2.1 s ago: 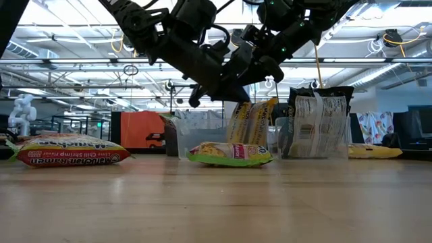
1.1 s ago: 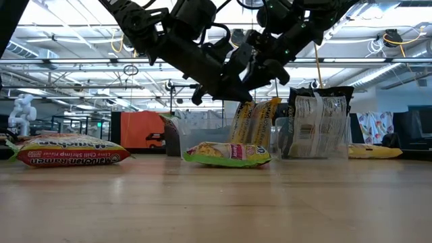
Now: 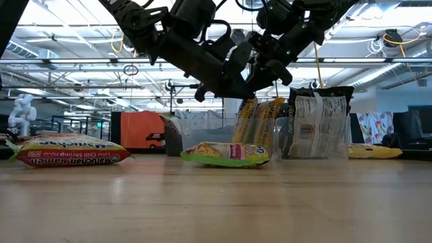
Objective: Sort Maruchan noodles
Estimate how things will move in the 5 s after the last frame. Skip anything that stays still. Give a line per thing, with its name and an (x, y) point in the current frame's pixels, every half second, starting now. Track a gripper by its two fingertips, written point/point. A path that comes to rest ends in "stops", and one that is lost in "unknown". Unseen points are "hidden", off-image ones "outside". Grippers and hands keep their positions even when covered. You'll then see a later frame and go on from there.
robot's left gripper: (253, 95)/(255, 95) (255, 93)/(256, 92) (256, 92)/(257, 92) (257, 92)/(259, 91) (256, 93)/(260, 90) (258, 91)/(262, 88) (257, 91)/(261, 89) (255, 90)/(259, 89) (253, 93)/(257, 93) (246, 87)/(249, 87) (237, 76)/(241, 76)
robot's right gripper: (239, 95)/(239, 95) (239, 95)/(239, 95) (239, 95)/(239, 95) (238, 94)/(238, 94) (238, 93)/(238, 93) (238, 93)/(238, 93) (238, 93)/(238, 93) (238, 93)/(238, 93) (238, 93)/(238, 93) (238, 93)/(238, 93) (245, 81)/(245, 81)

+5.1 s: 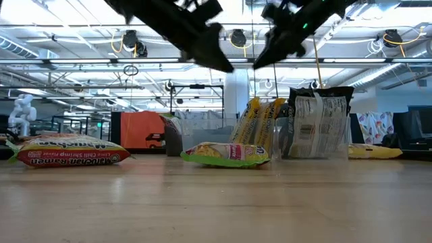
red and green ramen packet: (225, 155) (225, 155) (225, 155) (225, 155) (225, 155) (225, 154) (226, 154) (227, 154) (229, 154) (231, 143) (232, 118)
robot's left gripper: (231, 69)/(234, 69) (185, 43)/(185, 41) (139, 22)/(138, 18) (114, 4)/outside outside outside outside outside outside stops
robot's right gripper: (252, 70)/(252, 70) (296, 46)/(296, 46) (299, 43)/(299, 43) (278, 57)/(276, 56) (286, 79)/(274, 72) (271, 149)/(259, 137) (269, 170)/(257, 159) (255, 167)/(247, 158) (251, 168)/(251, 167) (243, 125)/(243, 125) (236, 49)/(236, 49)

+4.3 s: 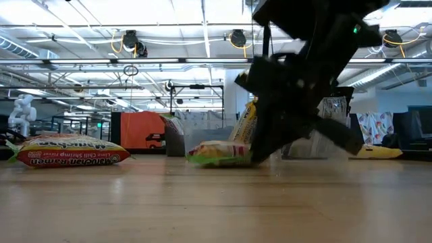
red and green ramen packet: (231, 153) (232, 128) (232, 103) (231, 81) (219, 76) (221, 77) (229, 81) (226, 81) (224, 80) (227, 81) (234, 81)
robot's left gripper: outside outside outside outside (171, 32)/(169, 28) (180, 36)/(180, 33) (179, 30)/(178, 27) (187, 40)/(186, 37) (191, 36)/(190, 31) (196, 38)/(195, 33) (199, 65)/(198, 63)
robot's right gripper: (251, 159)/(251, 159) (237, 71)/(237, 71) (236, 44)/(236, 44) (233, 40)/(233, 40) stops

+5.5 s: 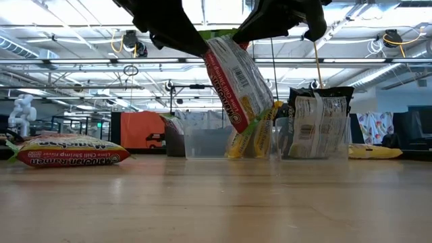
red and green ramen packet: (236, 80) (233, 77) (230, 72) (225, 65) (212, 65) (188, 76) (200, 90) (198, 99) (184, 100) (187, 104) (196, 109)
robot's left gripper: (205, 53)/(205, 49) (206, 56)/(206, 56) (215, 56)/(215, 56) (218, 42)/(218, 42) (209, 57)/(209, 57) (194, 75)/(194, 75) (187, 86)/(187, 86) (188, 86)/(188, 86) (185, 85)/(185, 85) (187, 87)/(187, 87) (192, 98)/(192, 98)
robot's right gripper: (233, 40)/(233, 40) (232, 42)/(232, 42) (216, 32)/(216, 32) (210, 23)/(210, 23) (196, 41)/(196, 41) (185, 59)/(185, 59) (193, 69)/(193, 69) (197, 80)/(197, 80) (193, 91)/(193, 91) (196, 91)/(196, 91) (197, 91)/(197, 91)

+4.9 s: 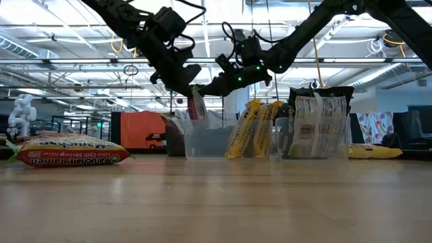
red and green ramen packet: (196, 109) (196, 110) (195, 111) (194, 111) (194, 116) (193, 121) (193, 123) (194, 126) (194, 128) (193, 128) (191, 129)
robot's left gripper: (192, 98)/(192, 98) (190, 101)/(190, 101) (192, 98)/(192, 98) (190, 97)/(190, 97) (183, 103)/(183, 103) (189, 101)/(189, 101) (191, 110)/(191, 110) (184, 114)/(184, 114) (185, 113)/(185, 113) (182, 114)/(182, 114) (179, 116)/(179, 116)
robot's right gripper: (197, 91)/(197, 91) (197, 92)/(197, 92) (194, 91)/(194, 91) (195, 94)/(195, 94) (194, 105)/(194, 105) (196, 103)/(196, 103) (195, 103)/(195, 103) (194, 103)/(194, 103) (194, 103)/(194, 103) (193, 103)/(193, 103) (192, 98)/(192, 98)

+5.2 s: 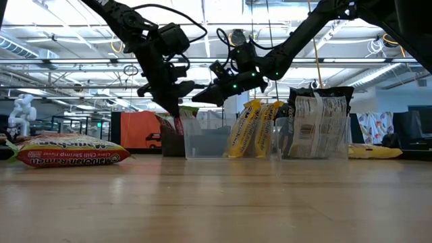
robot's left gripper: (178, 117)/(178, 117) (176, 118)/(177, 118) (177, 114)/(179, 115) (176, 88)/(178, 89) (160, 65)/(161, 65) (113, 29)/(112, 26) (67, 2)/outside outside stops
robot's right gripper: (192, 99)/(193, 98) (189, 97)/(190, 96) (190, 94)/(191, 93) (190, 94)/(191, 93) (208, 63)/(207, 63) (217, 25)/(214, 24) (188, 19)/(185, 19) (146, 76)/(145, 74) (135, 92)/(134, 90) (114, 120)/(114, 117) (126, 130)/(126, 127)

